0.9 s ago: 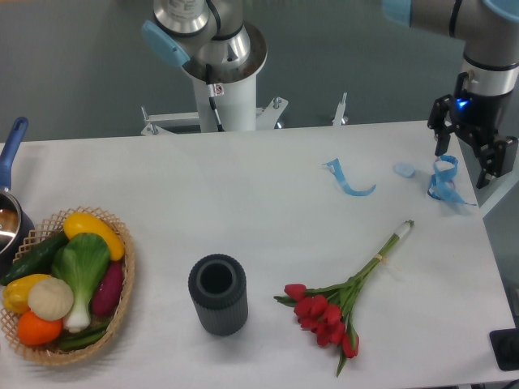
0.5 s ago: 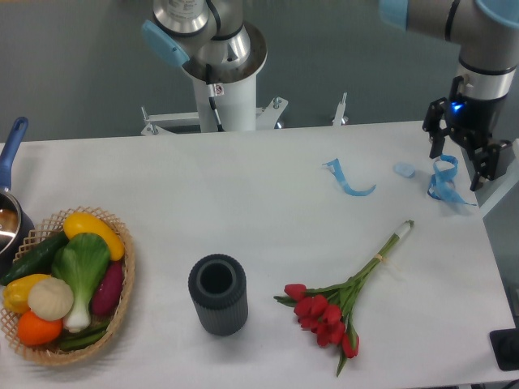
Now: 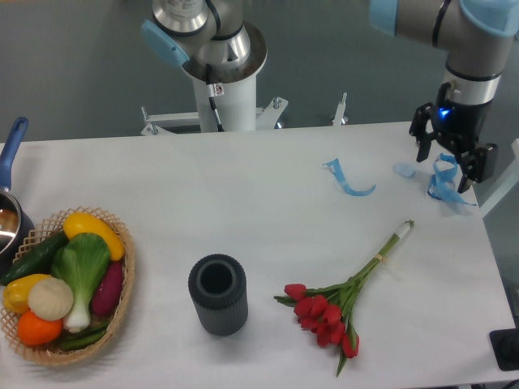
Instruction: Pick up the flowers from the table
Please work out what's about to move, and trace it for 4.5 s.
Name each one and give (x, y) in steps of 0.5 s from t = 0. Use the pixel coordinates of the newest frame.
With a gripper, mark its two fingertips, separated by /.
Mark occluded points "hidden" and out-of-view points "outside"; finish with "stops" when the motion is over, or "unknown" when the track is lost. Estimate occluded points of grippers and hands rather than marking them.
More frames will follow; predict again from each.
bunch of red tulips: (339, 301) (339, 301) (339, 301) (339, 301) (339, 301) (339, 301) (336, 299) (335, 299) (331, 288) (322, 266)
gripper: (462, 188)/(424, 159) (435, 226)/(394, 199) (404, 272)/(364, 245) (393, 282)/(355, 255) (379, 291)/(343, 264) (365, 294)/(332, 266) (358, 290)/(338, 274) (362, 288)/(351, 280) (353, 286)/(338, 277) (335, 264)/(317, 255)

